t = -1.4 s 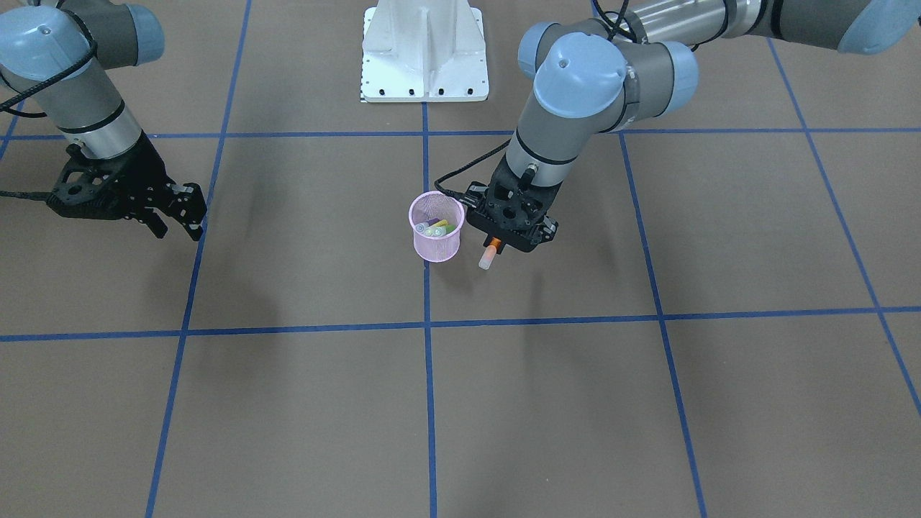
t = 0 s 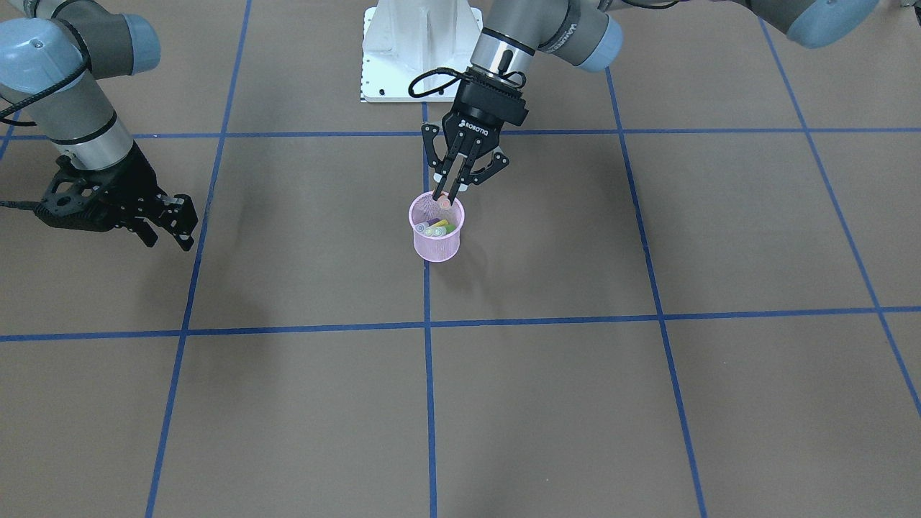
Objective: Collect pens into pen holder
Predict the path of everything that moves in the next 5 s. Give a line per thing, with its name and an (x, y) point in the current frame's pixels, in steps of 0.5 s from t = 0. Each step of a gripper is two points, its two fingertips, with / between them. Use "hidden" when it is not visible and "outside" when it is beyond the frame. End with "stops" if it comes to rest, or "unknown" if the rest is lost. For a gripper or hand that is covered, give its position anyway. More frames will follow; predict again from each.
orange highlighter pen: (446, 196) (444, 201) (444, 208) (444, 217) stops
robot's left gripper: (446, 204)/(437, 200) (440, 204)/(431, 200) (444, 212)/(435, 208) (464, 212)/(428, 196) (514, 207)/(463, 186) (646, 214)/(598, 199) (815, 217)/(765, 204) (914, 222)/(857, 212) outside/(873, 219) outside/(879, 219) outside/(901, 215)
robot's right gripper: (190, 247)/(156, 244) (190, 248)/(156, 244) (189, 248)/(156, 244) (189, 249)/(156, 245) (177, 251)/(144, 247) (77, 260)/(41, 258) outside outside outside outside outside

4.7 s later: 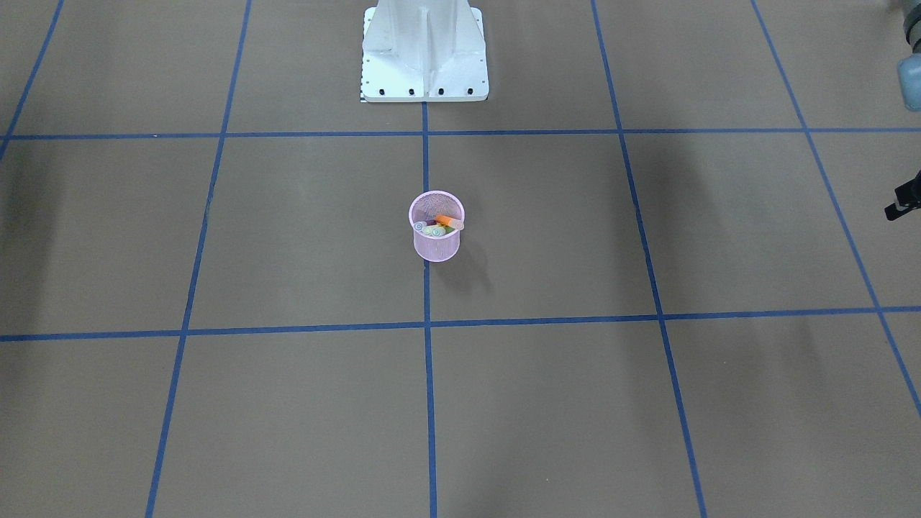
robot's left gripper: outside/(888, 217) outside/(902, 216) outside/(918, 213) outside outside outside outside outside outside stops

